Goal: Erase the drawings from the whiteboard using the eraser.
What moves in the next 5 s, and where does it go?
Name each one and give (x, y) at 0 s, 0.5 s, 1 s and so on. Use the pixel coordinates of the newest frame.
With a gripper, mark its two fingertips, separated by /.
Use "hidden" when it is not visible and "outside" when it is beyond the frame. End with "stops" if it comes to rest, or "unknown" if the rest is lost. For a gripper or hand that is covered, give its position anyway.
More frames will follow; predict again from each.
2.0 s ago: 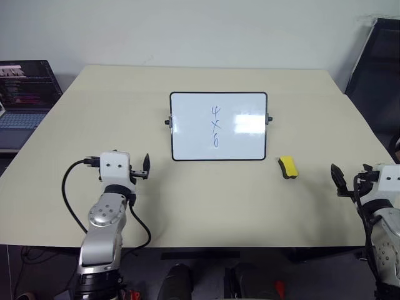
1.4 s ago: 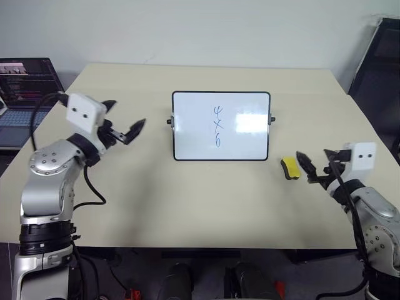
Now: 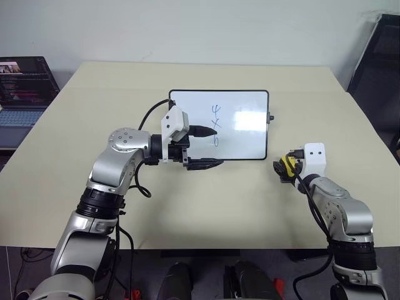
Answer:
yellow and black eraser: (289, 167) (289, 166) (274, 153) (242, 129) (219, 105) (221, 112) (224, 109) (226, 104) (224, 111) (222, 111) (225, 105)
left gripper: (217, 133)/(224, 161) (211, 134)/(219, 161) (191, 132)/(205, 153) (178, 122)/(198, 139) (183, 116)/(204, 133) (185, 118)/(205, 135) (185, 119)/(205, 136) (186, 116)/(207, 134) (186, 117)/(207, 134) (187, 117)/(207, 134) (181, 123)/(202, 138)
right gripper: (274, 162)/(295, 159) (279, 159)/(293, 157) (263, 150)/(276, 146) (230, 129)/(243, 123) (211, 108)/(222, 101) (212, 116)/(223, 107) (216, 112)/(226, 104) (217, 108)/(228, 99) (215, 115)/(226, 106) (213, 115)/(224, 106) (214, 107)/(227, 100)

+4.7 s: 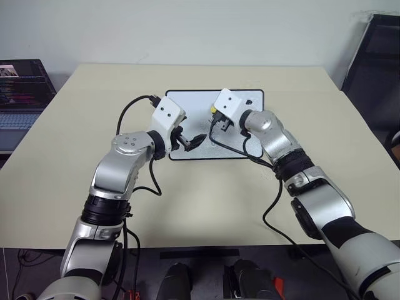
yellow and black eraser: (221, 111) (232, 117) (243, 140) (229, 129) (221, 114) (218, 118) (215, 122) (221, 117) (221, 119) (224, 123) (220, 122)
left gripper: (187, 118)/(207, 134) (176, 126)/(196, 140) (163, 131)/(184, 143) (161, 131)/(181, 145) (169, 134)/(189, 150) (172, 136)/(191, 153) (176, 138)/(194, 156) (176, 140)/(194, 156) (177, 141)/(194, 157) stops
right gripper: (212, 115)/(223, 106) (220, 118)/(234, 111) (230, 138)/(245, 133) (217, 130)/(231, 123) (212, 118)/(223, 109) (210, 122)/(220, 113) (208, 127)/(217, 117) (214, 122)/(224, 112) (214, 124)/(224, 114) (217, 128)/(227, 118) (213, 126)/(223, 117)

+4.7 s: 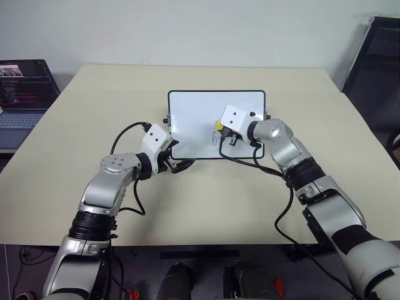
yellow and black eraser: (226, 126) (217, 119) (223, 116) (229, 114) (242, 137) (251, 163) (234, 145) (222, 127) (222, 143) (225, 135) (225, 135)
left gripper: (179, 142)/(196, 159) (181, 137)/(198, 155) (178, 136)/(195, 153) (174, 135)/(193, 151) (168, 133)/(188, 149) (164, 137)/(184, 154) (173, 140)/(191, 160) (177, 146)/(193, 166) (177, 146)/(193, 166) (178, 147)/(194, 168) (179, 149)/(194, 170)
right gripper: (218, 131)/(228, 121) (209, 123)/(219, 114) (213, 119)/(225, 110) (216, 115)/(230, 107) (227, 137)/(242, 130) (237, 162)/(251, 156) (222, 146)/(235, 138) (214, 131)/(225, 122) (214, 148)/(225, 138) (218, 140)/(227, 130) (218, 140)/(227, 130)

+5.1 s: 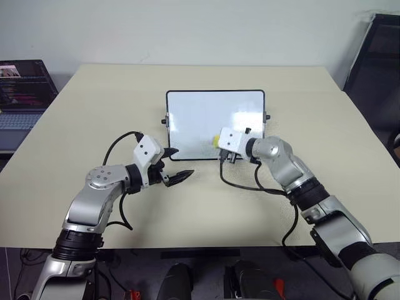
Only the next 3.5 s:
yellow and black eraser: (223, 142) (219, 126) (218, 137) (225, 139) (252, 141) (283, 164) (288, 163) (291, 162)
left gripper: (179, 150)/(194, 171) (179, 154)/(193, 175) (179, 155)/(194, 176) (181, 156)/(195, 176) (187, 151)/(201, 174) (229, 149)/(234, 178) (237, 150)/(241, 179) (239, 149)/(243, 176)
right gripper: (216, 148)/(225, 137) (212, 131)/(221, 121) (211, 142)/(220, 132) (218, 144)/(227, 134) (241, 141)/(255, 134) (274, 161)/(287, 156) (276, 158)/(295, 154) (278, 152)/(302, 149)

